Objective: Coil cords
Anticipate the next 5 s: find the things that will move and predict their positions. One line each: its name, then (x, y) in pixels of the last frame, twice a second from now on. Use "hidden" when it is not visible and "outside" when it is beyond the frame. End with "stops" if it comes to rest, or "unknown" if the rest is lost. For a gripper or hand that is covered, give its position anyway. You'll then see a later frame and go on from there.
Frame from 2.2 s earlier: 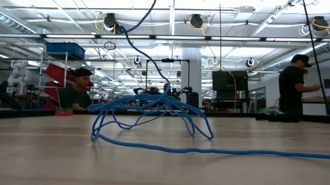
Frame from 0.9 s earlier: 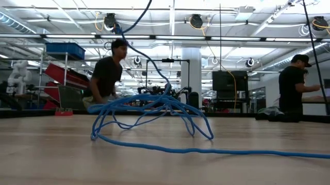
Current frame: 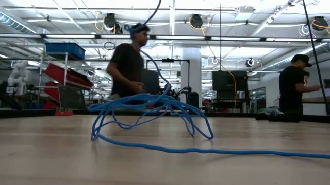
blue cord: (161, 111) (162, 109) (163, 108) (165, 110) (166, 110) (170, 109) (173, 107) (174, 107) stops

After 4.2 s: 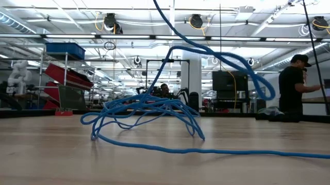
blue cord: (176, 107) (176, 107) (176, 106) (174, 106) (176, 109) (176, 111) (175, 112) (173, 114) (173, 116) (174, 118) (176, 120)

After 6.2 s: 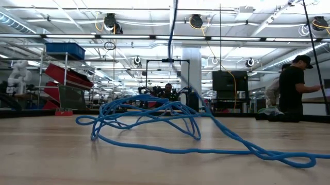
blue cord: (184, 125) (186, 125) (186, 125) (186, 125) (186, 125) (183, 110) (181, 122) (179, 127) (172, 118) (164, 106) (163, 104)

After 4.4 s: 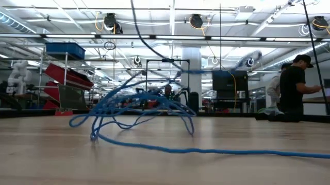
blue cord: (165, 107) (162, 102) (165, 111) (168, 121) (168, 122) (163, 113) (151, 110) (145, 110) (147, 117) (157, 123) (163, 126)

